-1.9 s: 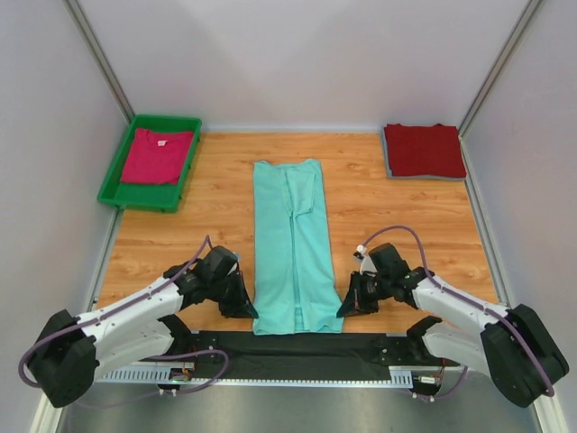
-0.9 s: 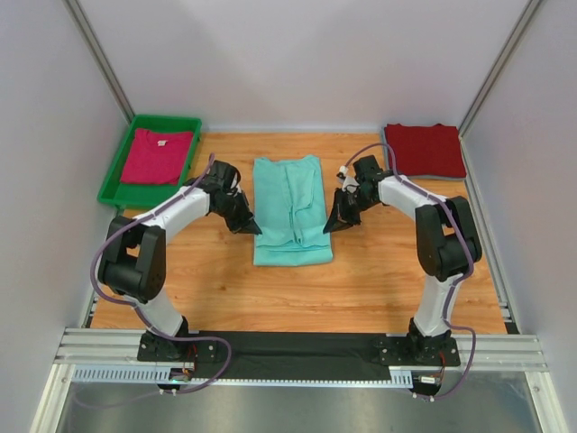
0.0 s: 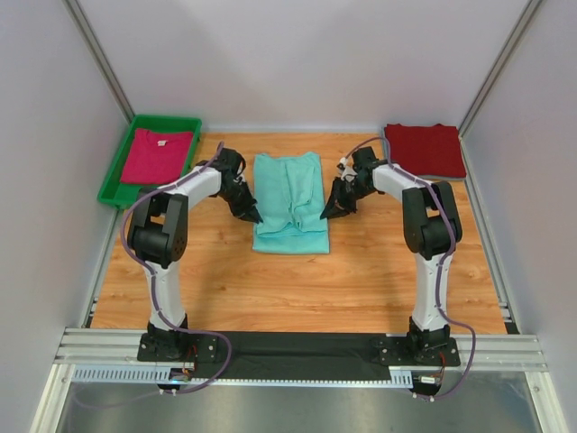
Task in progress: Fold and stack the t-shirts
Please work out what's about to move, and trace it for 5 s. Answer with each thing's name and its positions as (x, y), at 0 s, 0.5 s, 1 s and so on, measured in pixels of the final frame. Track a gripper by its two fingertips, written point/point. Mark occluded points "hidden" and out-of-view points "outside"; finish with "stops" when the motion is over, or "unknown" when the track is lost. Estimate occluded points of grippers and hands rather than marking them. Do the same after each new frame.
teal t-shirt: (290, 205) (290, 205) (290, 205) (287, 195) (283, 188) stops
robot's left gripper: (260, 221)/(261, 221) (260, 220)/(263, 219) (267, 243)/(269, 242) (265, 248)/(266, 247) (261, 252)/(262, 251) (257, 222)/(258, 221) (258, 233)/(258, 233) (258, 235)/(258, 235) (259, 236)/(259, 236) (257, 234)/(257, 234) (259, 201)/(260, 200)
robot's right gripper: (322, 217)/(324, 218) (321, 222)/(334, 224) (300, 238)/(314, 237) (298, 227)/(314, 226) (278, 161)/(295, 161) (295, 193)/(308, 192) (281, 209)/(288, 208) (278, 212)/(284, 211) (278, 204)/(286, 202) (275, 151)/(286, 150) (293, 178)/(298, 178)

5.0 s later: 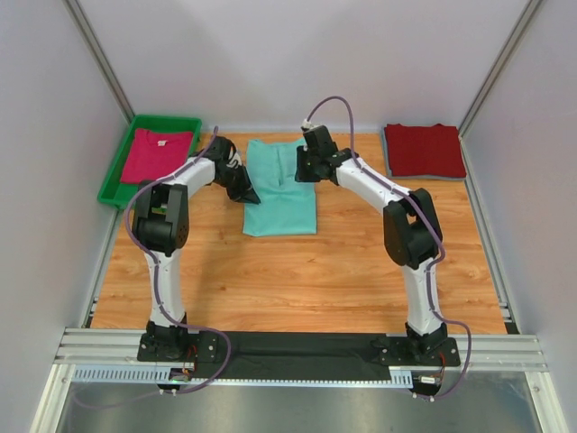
teal t-shirt: (280, 189) (280, 189) (280, 189) (281, 189) (282, 189) (282, 189) (282, 189) (283, 192) (287, 202) stops
robot's left gripper: (260, 202)/(260, 202) (251, 192)/(257, 189) (247, 181)/(255, 178) (253, 180)/(254, 179) (251, 185)/(251, 185) (240, 182)/(246, 179) (258, 214)/(258, 214) (245, 235)/(245, 235) (241, 248)/(243, 247) (264, 212)/(264, 212) (260, 206)/(260, 206)
robot's right gripper: (297, 179)/(302, 179) (302, 173)/(314, 175) (304, 175)/(315, 177) (307, 178)/(308, 178) (318, 182)/(318, 182) (318, 174)/(326, 176) (311, 210)/(311, 211) (316, 235)/(316, 235) (323, 247)/(324, 247) (312, 207)/(312, 207) (318, 201)/(319, 201)

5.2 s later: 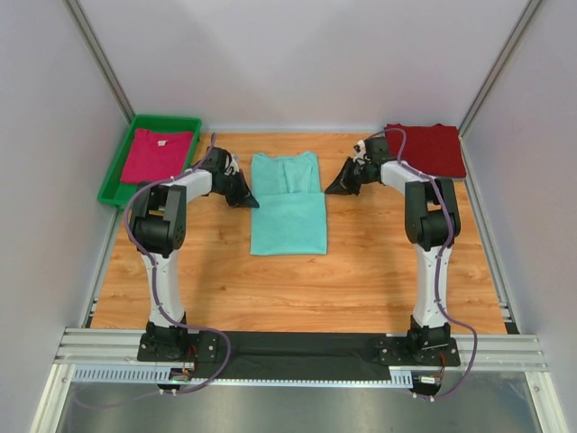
teal t-shirt: (288, 206) (288, 206) (288, 215) (293, 243) (292, 251) (295, 249) (298, 249) (299, 249) (302, 247) stops
robot's left gripper: (258, 205)/(258, 205) (260, 197)/(262, 196) (267, 246)/(268, 245) (258, 281)/(263, 279) (263, 243)/(263, 243) (261, 240)/(261, 240) (260, 221)/(261, 220) (261, 233)/(263, 232) (243, 250)/(252, 248) (251, 304)/(258, 297) (256, 308)/(263, 296)
robot's right gripper: (326, 192)/(326, 192) (324, 191)/(325, 191) (320, 222)/(321, 223) (336, 259)/(337, 259) (329, 235)/(330, 236) (327, 236)/(327, 236) (333, 224)/(334, 225) (330, 234)/(333, 235) (351, 234)/(369, 239) (347, 273)/(363, 284) (337, 290)/(352, 303)

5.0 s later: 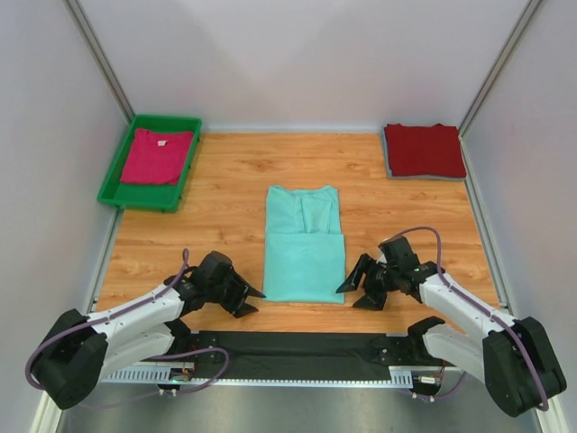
teal t-shirt: (304, 246) (304, 246) (305, 246) (304, 246) (303, 245) (302, 246) (298, 251) (293, 275) (291, 276) (291, 263) (294, 239)
robot's left gripper: (257, 308)/(263, 296) (263, 305)/(267, 294) (265, 296)/(265, 295) (265, 295)/(265, 295) (264, 295)/(264, 295) (264, 295)/(264, 295) (259, 294)/(259, 294) (243, 318)/(243, 318) (243, 307)/(243, 307) (251, 256)/(251, 256) (251, 226)/(251, 226)
robot's right gripper: (337, 292)/(352, 305) (331, 290)/(343, 306) (332, 292)/(341, 307) (335, 293)/(340, 306) (336, 294)/(339, 302) (340, 296)/(340, 296) (336, 294)/(336, 294) (338, 326)/(338, 326) (332, 326)/(332, 326) (330, 280)/(330, 280) (325, 250)/(325, 250)

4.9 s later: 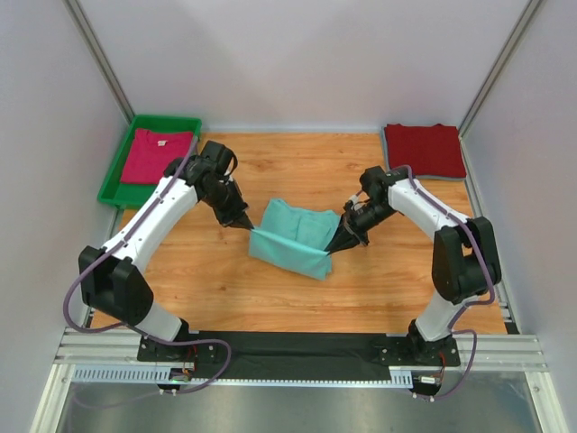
teal t-shirt: (294, 238) (295, 244) (283, 288) (278, 264) (277, 230) (277, 228) (279, 232) (291, 251) stops
robot's left gripper: (252, 227)/(252, 227) (240, 258)/(240, 258) (229, 283)/(229, 283) (250, 217)/(250, 217) (257, 193)/(264, 190) (230, 191)/(251, 187) (239, 235)/(257, 231) (236, 231)/(261, 226) (248, 215)/(262, 213) (252, 215)/(259, 214) (253, 216)/(260, 215)
robot's right gripper: (325, 254)/(325, 254) (329, 283)/(329, 283) (327, 311)/(327, 311) (320, 260)/(320, 261) (325, 233)/(332, 243) (316, 224)/(334, 233) (300, 246)/(303, 246) (320, 253)/(338, 257) (321, 258)/(337, 261) (322, 270)/(333, 273) (320, 270)/(329, 273)

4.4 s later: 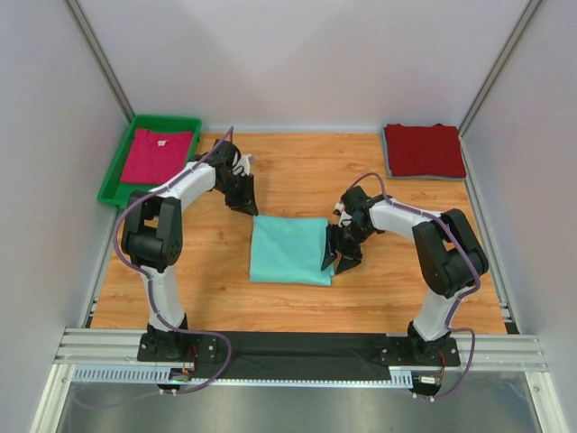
teal t-shirt: (291, 251) (291, 251) (290, 252) (292, 254) (292, 254) (293, 254) (293, 254) (288, 251) (289, 252) (291, 251) (309, 237)
robot's left gripper: (254, 214)/(258, 213) (250, 216)/(260, 215) (256, 216)/(256, 216) (235, 206)/(255, 205) (279, 253)/(296, 273) (313, 281)/(320, 305) (327, 283)/(329, 295) (322, 276)/(322, 276) (321, 268)/(321, 268) (321, 264)/(321, 264) (278, 231)/(297, 248)
robot's right gripper: (323, 269)/(335, 272) (320, 269)/(330, 273) (326, 276)/(326, 276) (323, 264)/(338, 269) (347, 249)/(369, 259) (357, 258)/(379, 270) (354, 262)/(375, 275) (338, 242)/(357, 260) (315, 238)/(331, 256) (310, 247)/(315, 253) (328, 235)/(329, 235)

